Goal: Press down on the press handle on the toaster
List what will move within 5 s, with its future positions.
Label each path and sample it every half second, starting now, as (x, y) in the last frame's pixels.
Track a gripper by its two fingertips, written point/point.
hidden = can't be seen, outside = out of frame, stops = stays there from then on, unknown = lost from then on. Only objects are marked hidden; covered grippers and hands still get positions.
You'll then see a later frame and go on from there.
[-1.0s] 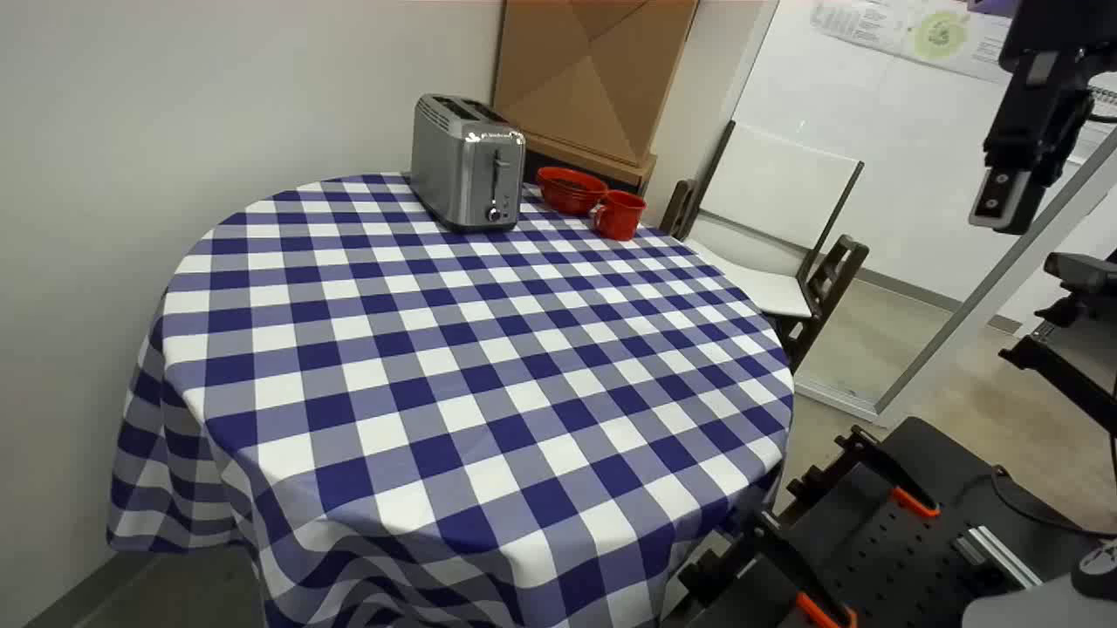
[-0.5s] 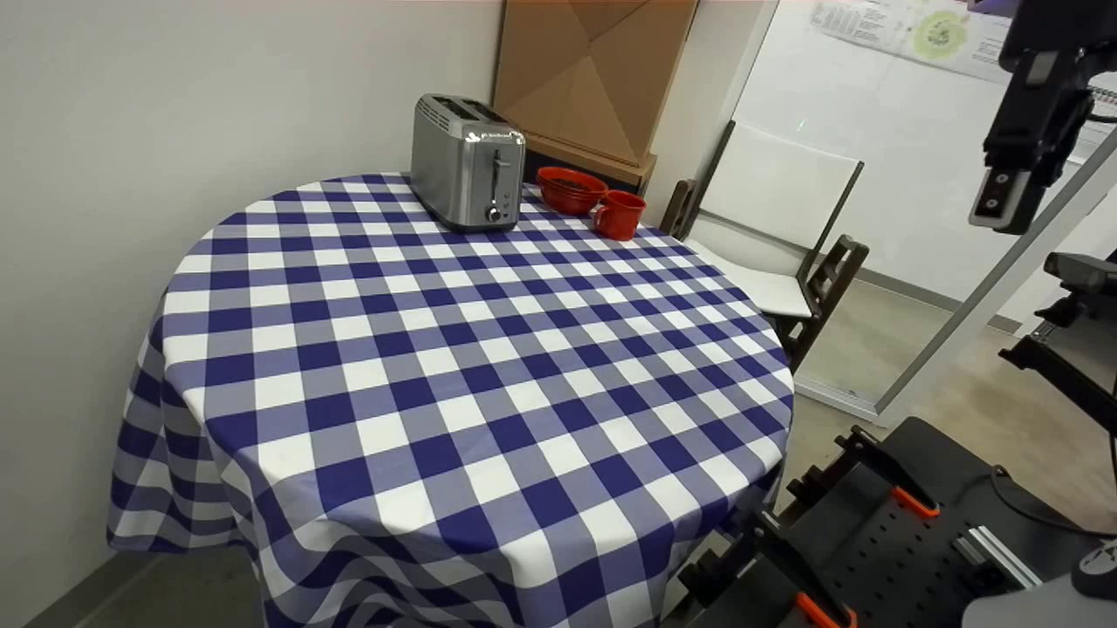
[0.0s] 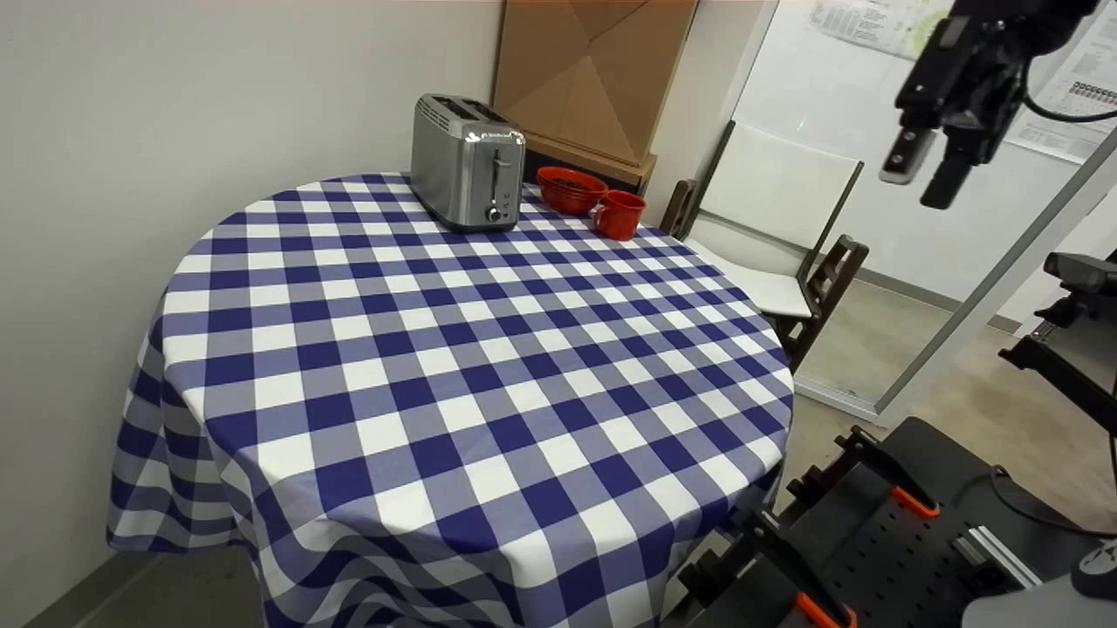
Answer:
black toaster lever: (501, 162) (501, 162) (501, 162) (501, 162) (501, 162) (501, 163) (500, 168) (497, 196) stops
gripper: (933, 207)/(896, 187) (783, 134)/(731, 105) (673, 102)/(617, 77) (588, 99)/(550, 84) (542, 114)/(536, 112) (513, 141)/(513, 141) (500, 163)/(499, 163) (502, 200)/(502, 200) (502, 200)/(502, 200) (512, 194)/(496, 191) (564, 140)/(515, 127)

